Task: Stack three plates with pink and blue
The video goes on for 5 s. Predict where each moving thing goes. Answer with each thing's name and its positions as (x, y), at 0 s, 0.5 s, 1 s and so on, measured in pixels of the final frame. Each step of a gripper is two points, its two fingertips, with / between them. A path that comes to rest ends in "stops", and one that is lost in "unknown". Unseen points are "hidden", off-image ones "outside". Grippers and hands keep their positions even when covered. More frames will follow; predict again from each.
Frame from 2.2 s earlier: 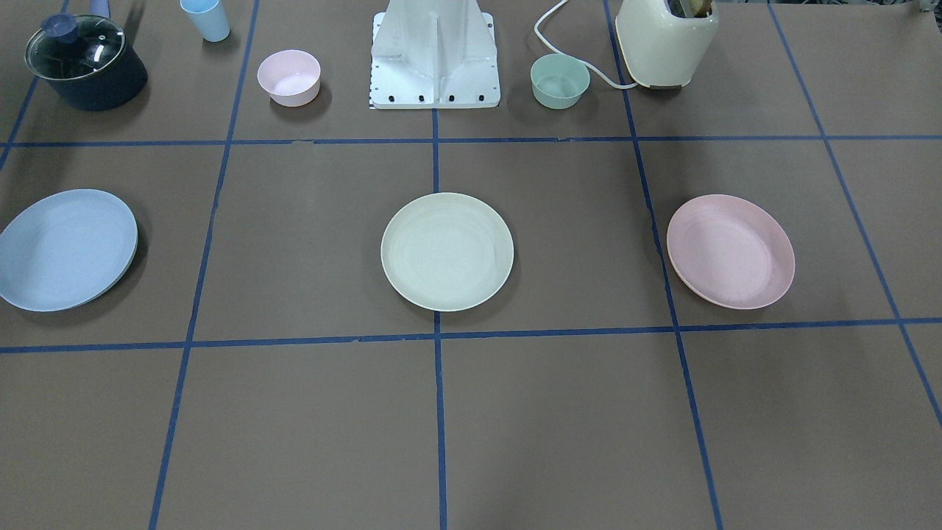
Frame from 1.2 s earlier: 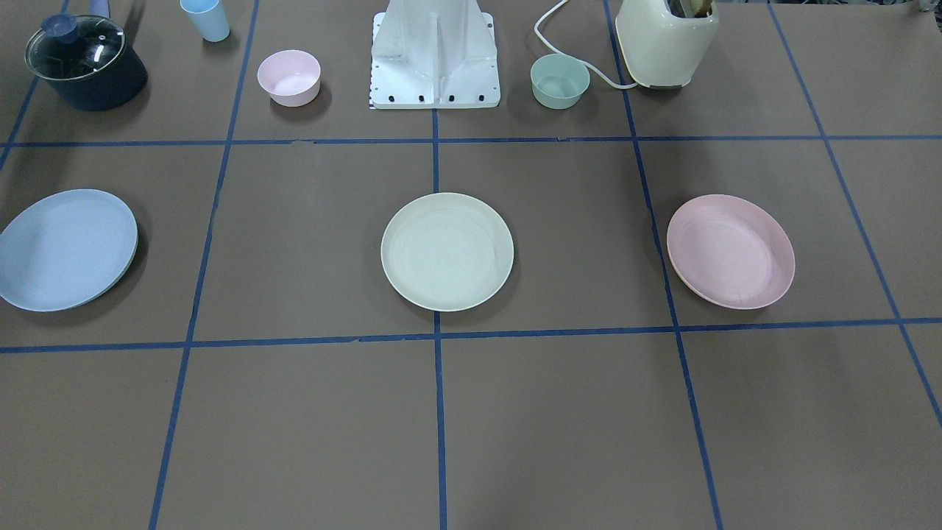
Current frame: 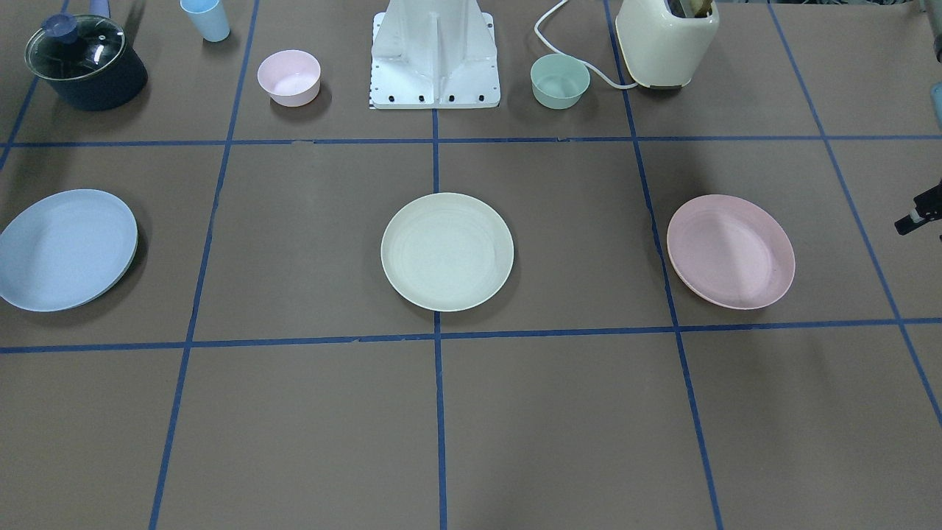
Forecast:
pink plate: (730, 252) (730, 252) (730, 252) (730, 252) (731, 250) (736, 236) (742, 223) (679, 221) (592, 222) (566, 220) (540, 217)
robot's left gripper: (941, 243)/(900, 230) (863, 242)/(823, 236) (810, 242)/(778, 239) (791, 242)/(770, 239) (783, 240)/(774, 239) (784, 233)/(782, 232) (800, 216)/(798, 216) (760, 210)/(758, 210) (661, 206)/(659, 206) (613, 199)/(611, 199) (603, 199)/(601, 200)
robot's right gripper: outside outside outside outside outside outside outside outside (3, 249)/outside (11, 248)/outside (12, 248)/outside

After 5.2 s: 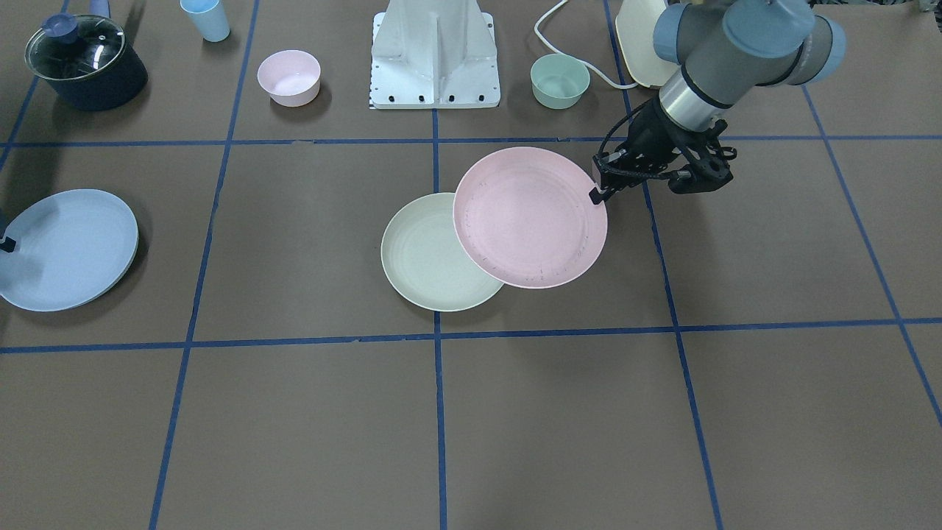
pink plate: (530, 216) (502, 215) (477, 231) (452, 249) stops
blue plate: (66, 249) (80, 235) (80, 222) (80, 209) (86, 222) (171, 238) (264, 254) (353, 243) (436, 233) (441, 239) (446, 245)
robot's left gripper: (596, 201)/(594, 201) (566, 199)/(564, 199) (523, 213)/(521, 213) (520, 222)/(511, 224) (531, 212)/(495, 216) (572, 212)/(525, 213) (633, 224)/(583, 223) (658, 229)/(607, 226) (706, 231)/(653, 225) (720, 230)/(667, 225) (747, 228)/(695, 222)
robot's right gripper: (9, 248)/outside (12, 239)/(10, 239) (3, 226)/(1, 226) (6, 217)/(3, 218) (12, 226)/(10, 227) (78, 244)/(75, 245) (206, 251)/(203, 251) (324, 238)/(322, 238) (371, 227)/(368, 227) (381, 233)/(378, 233) (383, 239)/(354, 241)

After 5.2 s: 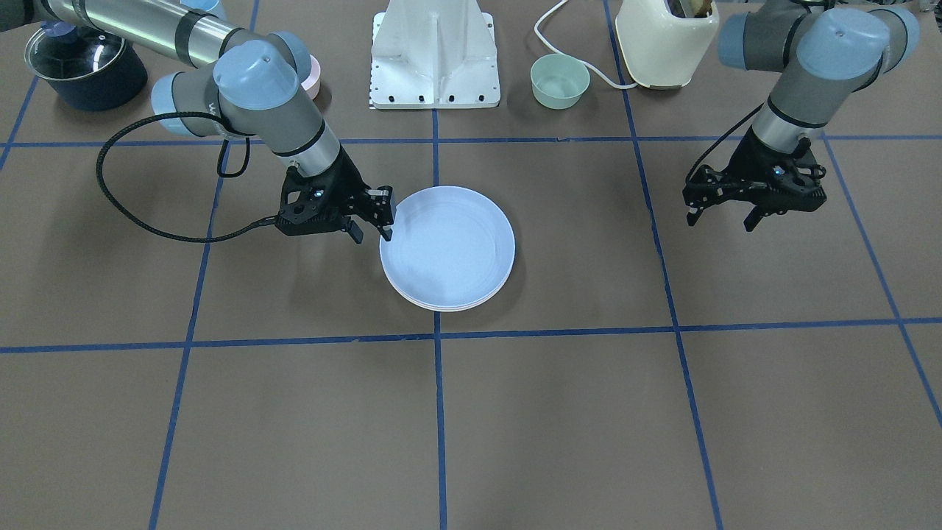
robot's left gripper: (754, 226)/(701, 221) (824, 226)/(766, 215) outside/(898, 207) outside outside outside outside outside outside stops
robot's right gripper: (370, 243)/(324, 244) (264, 244)/(204, 247) (90, 245)/(19, 256) outside outside outside outside outside outside stops

